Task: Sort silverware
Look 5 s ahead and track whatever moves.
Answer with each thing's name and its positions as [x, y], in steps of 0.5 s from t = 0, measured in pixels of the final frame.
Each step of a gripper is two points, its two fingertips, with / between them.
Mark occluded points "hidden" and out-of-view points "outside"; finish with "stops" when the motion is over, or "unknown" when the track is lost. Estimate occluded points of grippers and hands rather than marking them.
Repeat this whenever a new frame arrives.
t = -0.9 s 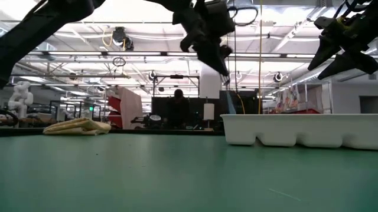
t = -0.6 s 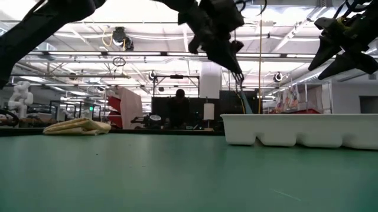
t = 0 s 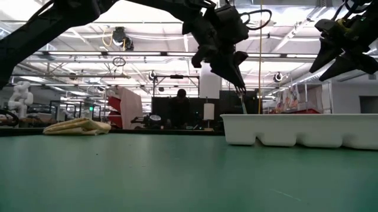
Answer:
blue-handled fork: [243, 107] [244, 115] hidden hidden hidden hidden hidden hidden hidden hidden hidden
robot's left gripper: [242, 85]/[242, 85] [244, 87]/[241, 88] [250, 50]/[251, 51] outside outside outside [102, 15]/[97, 8] [103, 33]/[98, 26] [102, 53]/[99, 46] [101, 59]/[98, 53] [101, 59]/[98, 53]
robot's right gripper: [309, 73]/[318, 80] [309, 73]/[318, 80] [300, 64]/[307, 71] outside outside outside outside outside/[305, 13] [314, 31]/[300, 43] [314, 37]/[300, 49] [314, 37]/[300, 49]

